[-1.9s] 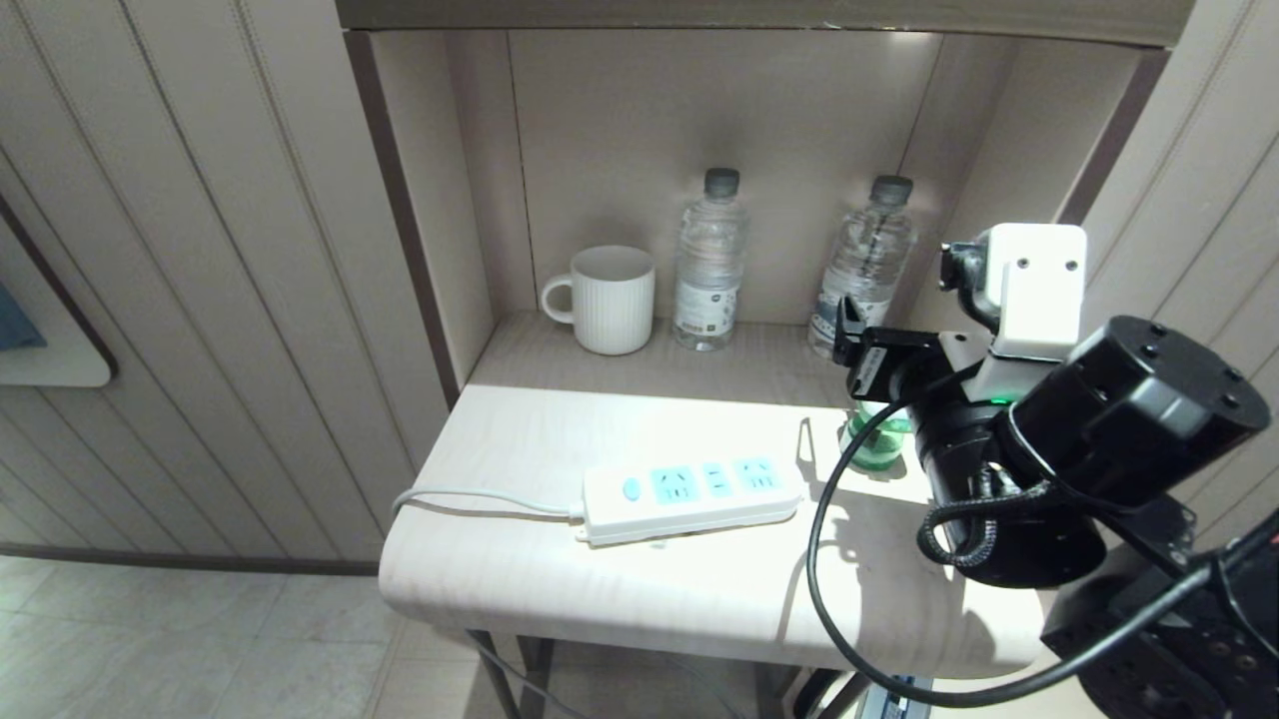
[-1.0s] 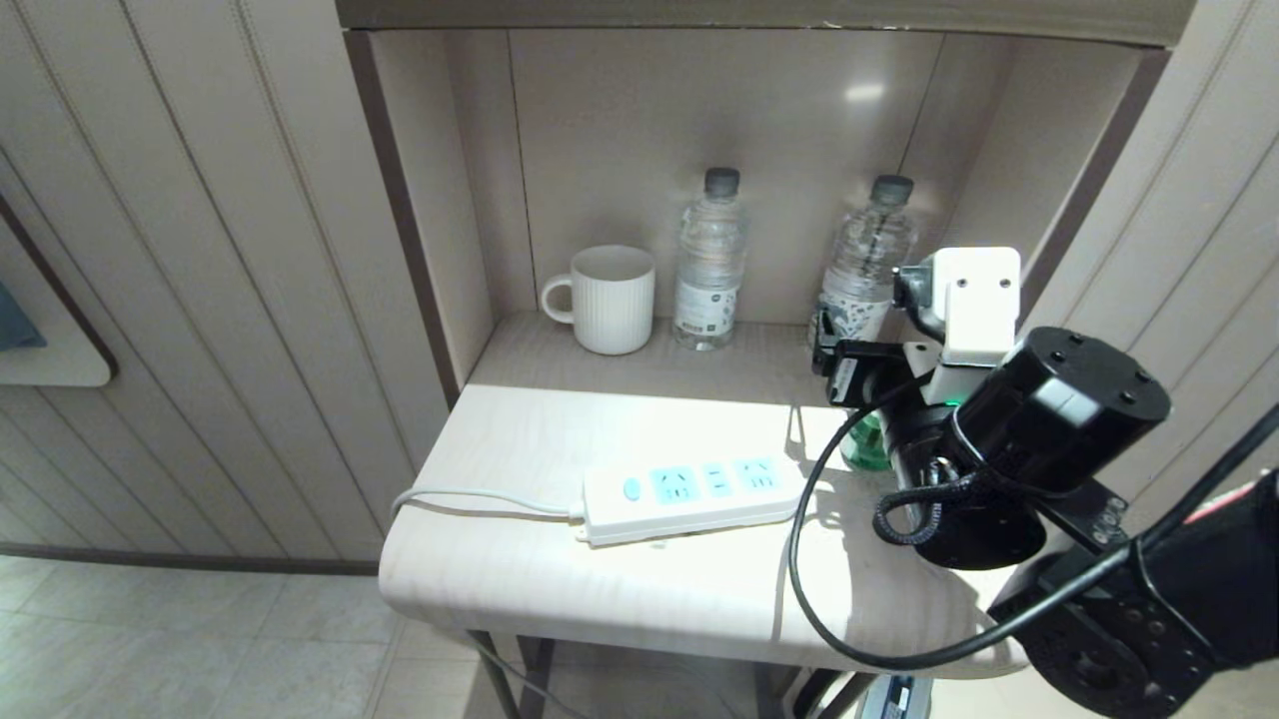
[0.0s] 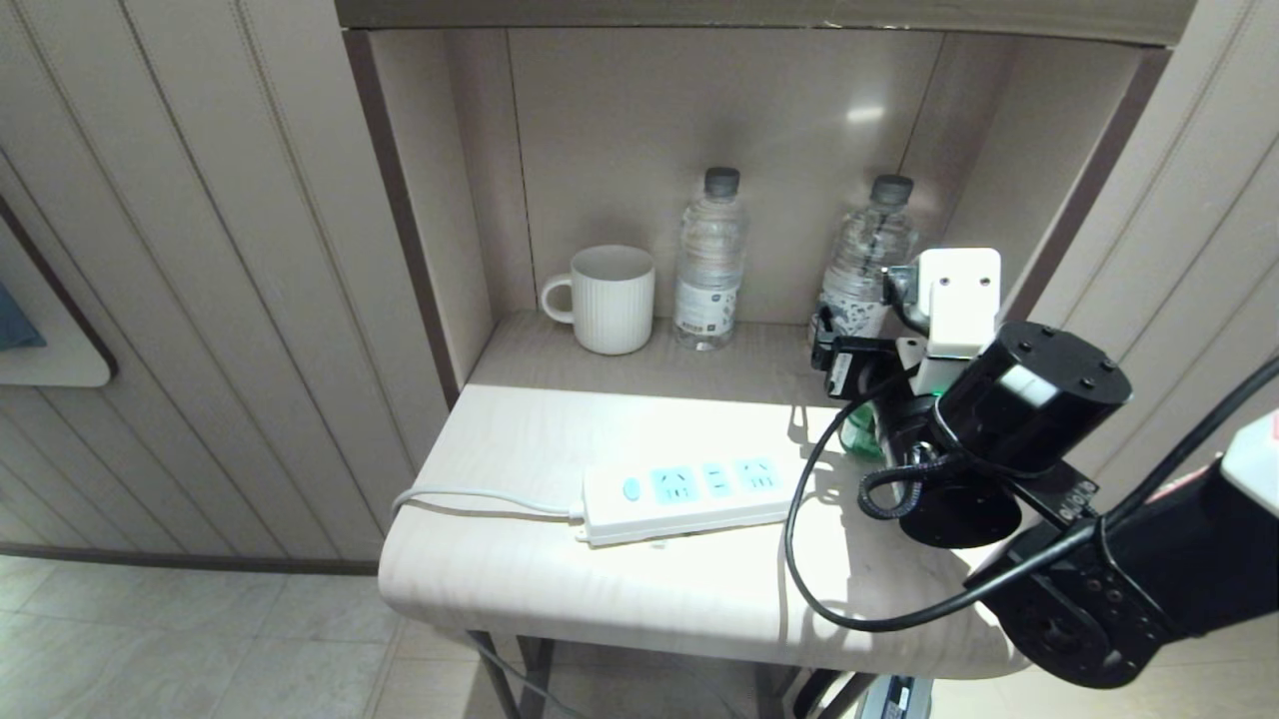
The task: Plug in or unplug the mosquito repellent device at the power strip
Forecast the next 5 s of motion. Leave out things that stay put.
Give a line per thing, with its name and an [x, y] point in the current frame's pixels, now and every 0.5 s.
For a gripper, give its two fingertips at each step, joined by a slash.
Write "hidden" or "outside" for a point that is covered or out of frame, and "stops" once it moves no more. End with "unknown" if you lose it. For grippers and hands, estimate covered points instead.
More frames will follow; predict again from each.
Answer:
robot's right gripper: [821, 313]/[947, 317] [824, 316]/[944, 320] [877, 322]/[890, 322] [881, 324]/[885, 324] [892, 313]/[897, 313] [897, 294]/[901, 294] [864, 299]/[951, 287] [886, 284]/[1024, 263] [950, 343]/[1071, 359] [898, 379]/[982, 429] [899, 375]/[984, 422]

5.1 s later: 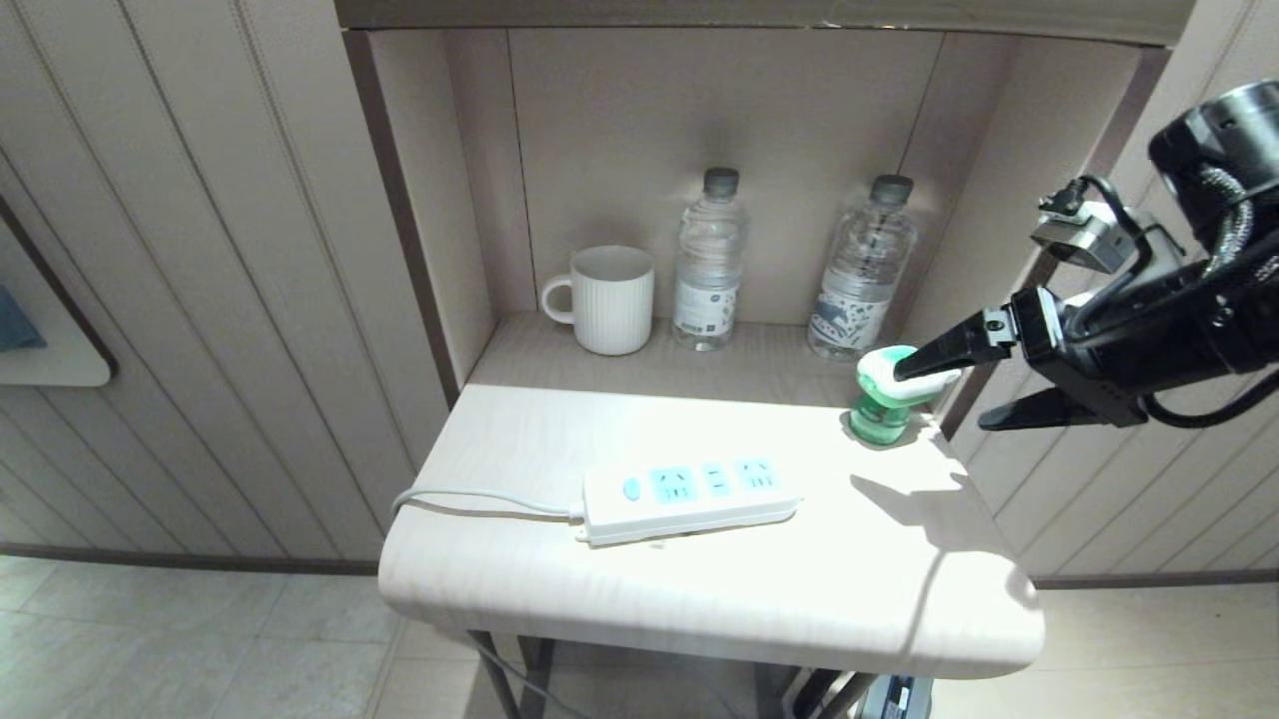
robot's right gripper: [895, 377]/[980, 423] [868, 357]/[948, 401] [876, 376]/[956, 418] [931, 406]/[1014, 448] [1027, 447]/[1062, 457] [982, 428]/[985, 429] [962, 393]/[965, 394] [965, 389]/[968, 389] [941, 377]/[944, 378] [922, 371]/[925, 371] [924, 370]/[928, 370]

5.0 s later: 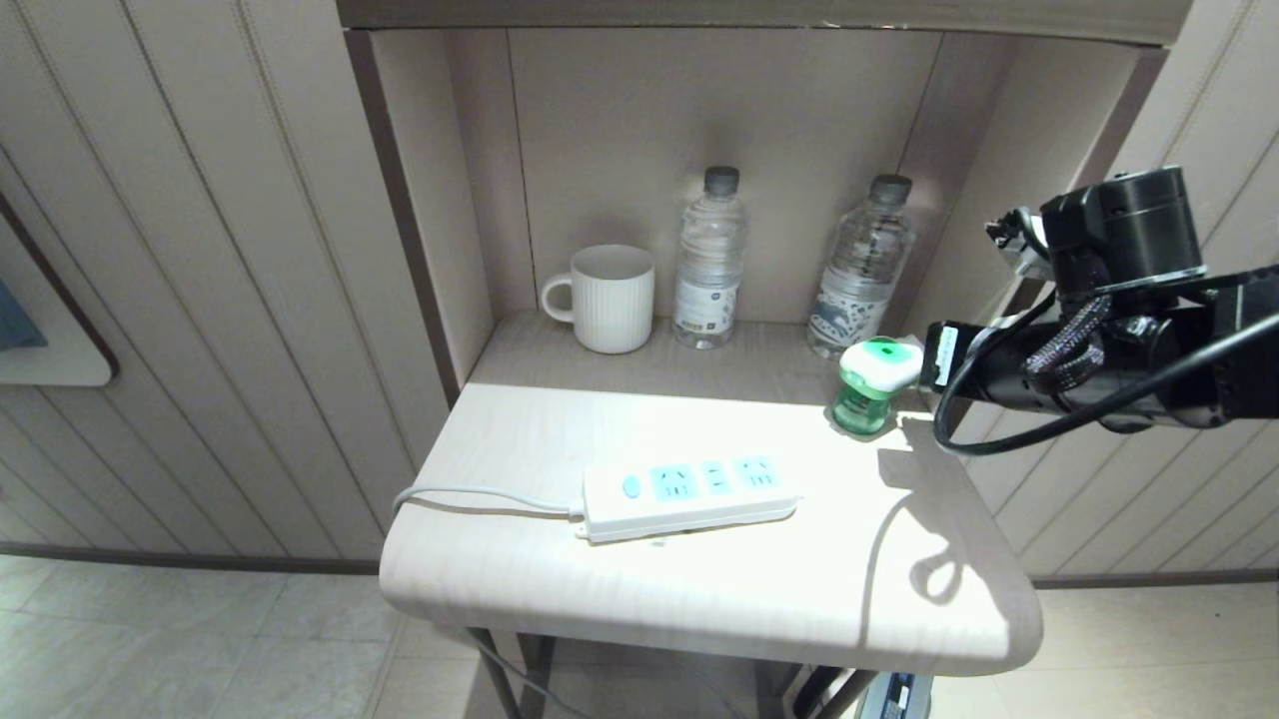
robot's right gripper: [924, 370]/[928, 370] [905, 356]/[908, 357] [895, 346]/[898, 347] [890, 344]/[893, 345] [928, 324]/[932, 324] [947, 361]/[951, 362] [914, 361]/[970, 368] [869, 339]/[977, 347] [837, 317]/[957, 328] [819, 310]/[942, 316] [798, 326]/[917, 329]

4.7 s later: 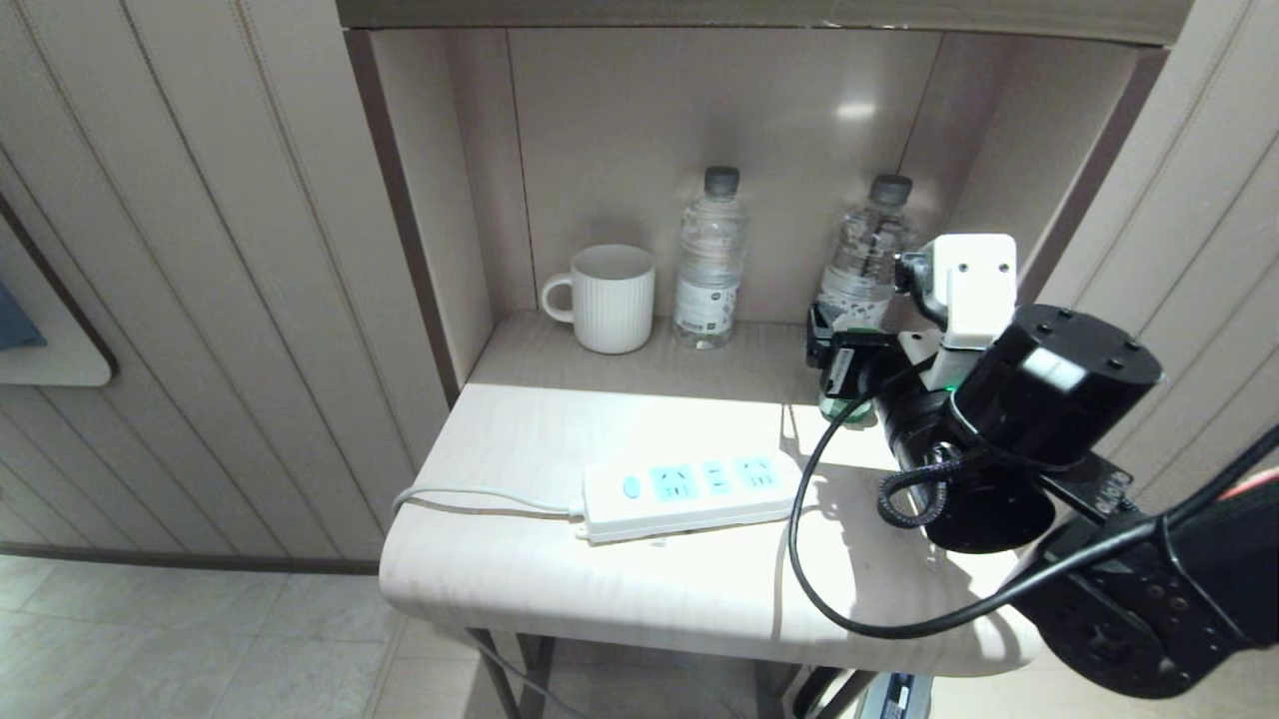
robot's right gripper: [810, 310]/[934, 314] [792, 331]/[908, 333] [789, 330]/[902, 331] [790, 322]/[903, 323] [788, 319]/[899, 320] [795, 317]/[907, 318] [799, 320]/[911, 322] [805, 320]/[919, 322] [805, 311]/[919, 313] [810, 309]/[923, 312] [832, 311]/[897, 312]

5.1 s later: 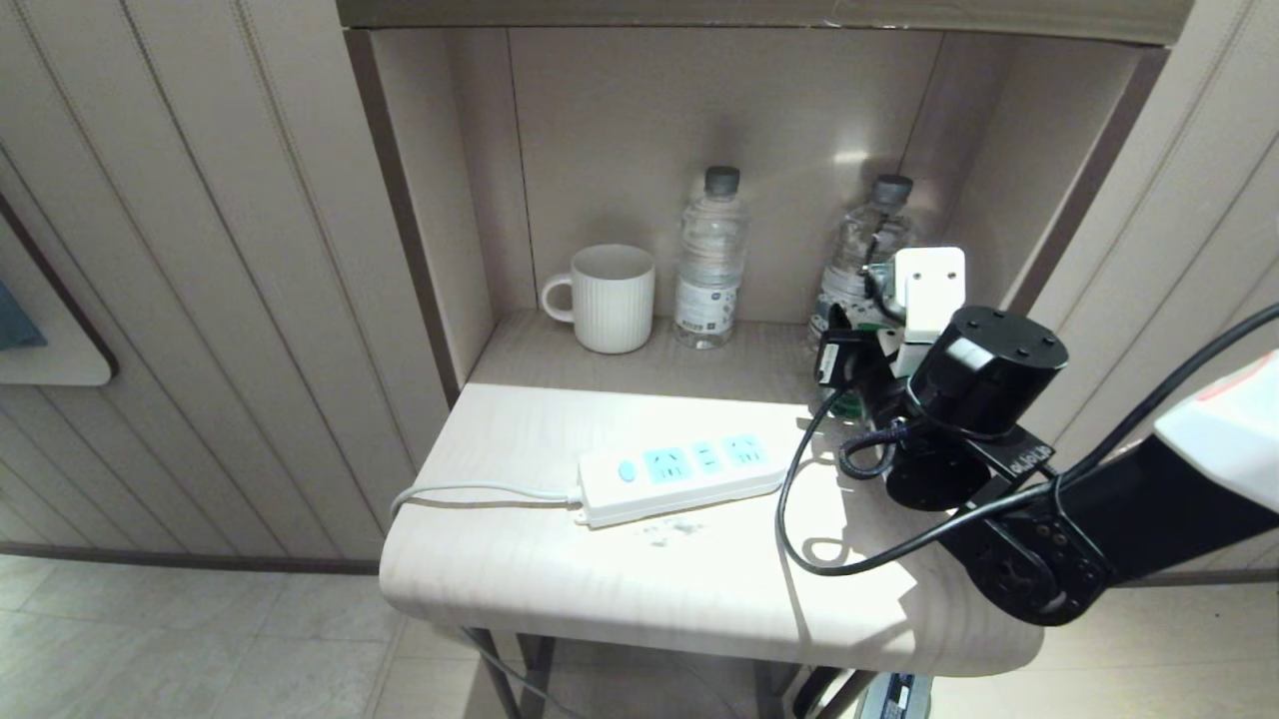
green and white mosquito repellent device: [865, 365] [867, 364] [893, 375] [954, 407] [993, 449] [968, 482] [943, 443] [942, 434] [925, 432] [903, 433] [897, 431]
robot's right gripper: [834, 311]/[894, 312] [836, 314]/[891, 315] [865, 322]/[927, 319] [902, 329]/[975, 318] [920, 389]/[990, 375] [849, 394]/[910, 387] [885, 389]/[952, 378] [900, 363]/[970, 354] [890, 369]/[957, 364] [868, 373]/[932, 368] [861, 368]/[923, 363]

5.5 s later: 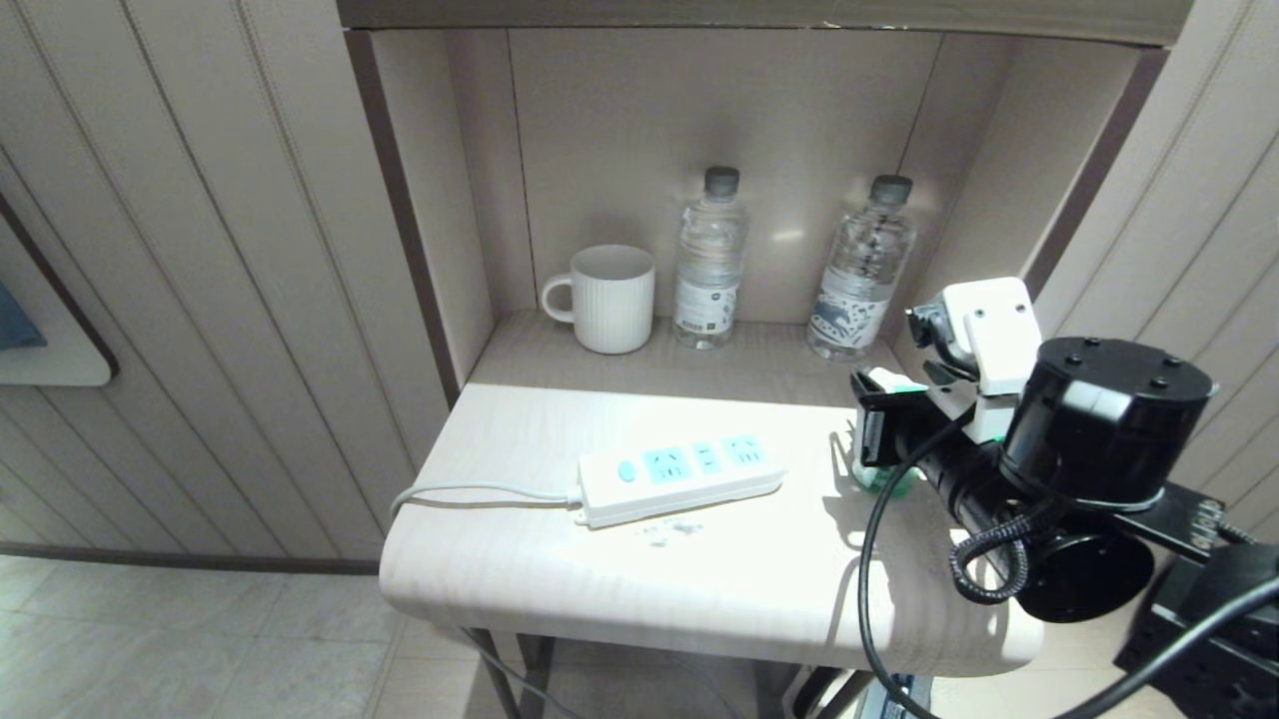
green and white mosquito repellent device: [891, 429] [892, 429] [893, 429] [893, 429] [893, 429] [896, 422] [903, 407] [944, 405] [1010, 410] [1035, 431] [1003, 463]
robot's right gripper: [854, 375]/[921, 369] [841, 379]/[946, 370] [834, 391]/[952, 384] [832, 384]/[952, 388] [826, 385]/[948, 388] [851, 392]/[918, 393] [852, 379]/[919, 380] [869, 332]/[944, 323] [959, 372]/[1026, 344] [928, 397]/[991, 369] [897, 456]/[952, 423]

